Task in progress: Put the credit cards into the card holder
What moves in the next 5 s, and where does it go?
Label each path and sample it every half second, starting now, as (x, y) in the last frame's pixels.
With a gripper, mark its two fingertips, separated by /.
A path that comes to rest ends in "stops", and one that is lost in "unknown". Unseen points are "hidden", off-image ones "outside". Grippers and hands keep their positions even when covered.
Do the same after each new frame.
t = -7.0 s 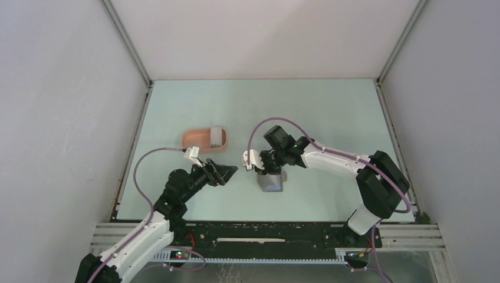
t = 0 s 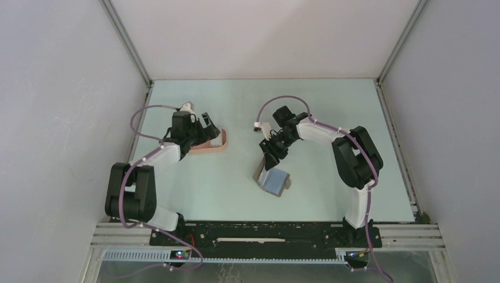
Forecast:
robot's left gripper: (203, 138)/(218, 132) (210, 141)/(223, 136) (211, 140)/(221, 136) (212, 138)/(220, 134) (213, 136)/(218, 135) (214, 136)/(216, 135) (206, 138)/(218, 134) (211, 139)/(222, 134) stops

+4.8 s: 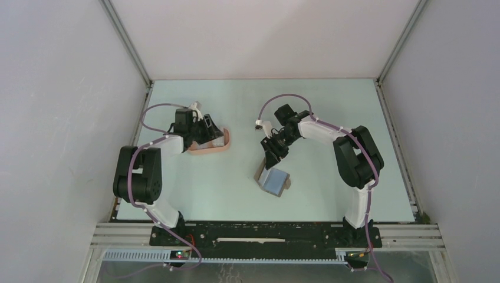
robot's left gripper: (214, 138)/(223, 135) (215, 136)/(221, 133) (217, 135)/(219, 134) (216, 134)/(216, 134) (213, 133)/(213, 133) (216, 137)/(217, 137) (216, 137)/(221, 135) (218, 134)/(226, 130) (223, 138)/(232, 134) stops

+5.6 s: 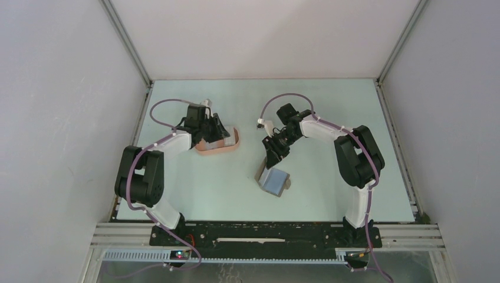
orange credit card: hidden hidden hidden hidden (234, 147) (253, 164) (263, 172) (268, 176) (268, 180) (268, 183) (266, 184)
robot's left gripper: (224, 137)/(229, 136) (224, 135)/(226, 135) (223, 132)/(223, 132) (216, 133)/(216, 133) (230, 148)/(230, 148) (251, 166)/(251, 166) (261, 176)/(261, 176) (265, 178)/(265, 178) (261, 170)/(266, 180) (264, 173)/(268, 182) (269, 178)/(271, 183)
robot's right gripper: (268, 167)/(271, 164) (268, 167)/(271, 164) (268, 167)/(271, 164) (268, 168)/(271, 164) (274, 166)/(277, 162) (283, 161)/(284, 153) (282, 176)/(279, 162) (272, 174)/(272, 173) (273, 176)/(273, 176) (273, 182)/(273, 182) (274, 181)/(274, 181)

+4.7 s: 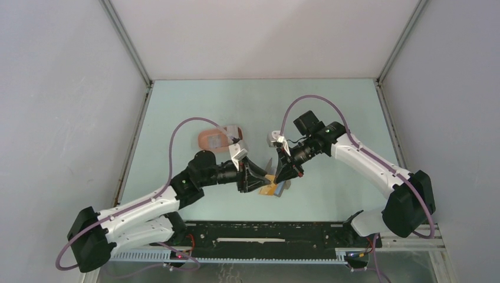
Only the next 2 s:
orange credit card: (269, 184) (263, 184) (258, 184) (253, 182) (251, 182)
robot's left gripper: (267, 174)/(270, 181) (270, 180)/(270, 180) (257, 181)/(257, 181) (252, 178)/(252, 178) (249, 180)/(249, 180)
robot's right gripper: (274, 182)/(274, 182) (274, 182)/(274, 182) (290, 191)/(285, 176) (279, 191)/(279, 191) (274, 183)/(274, 183)

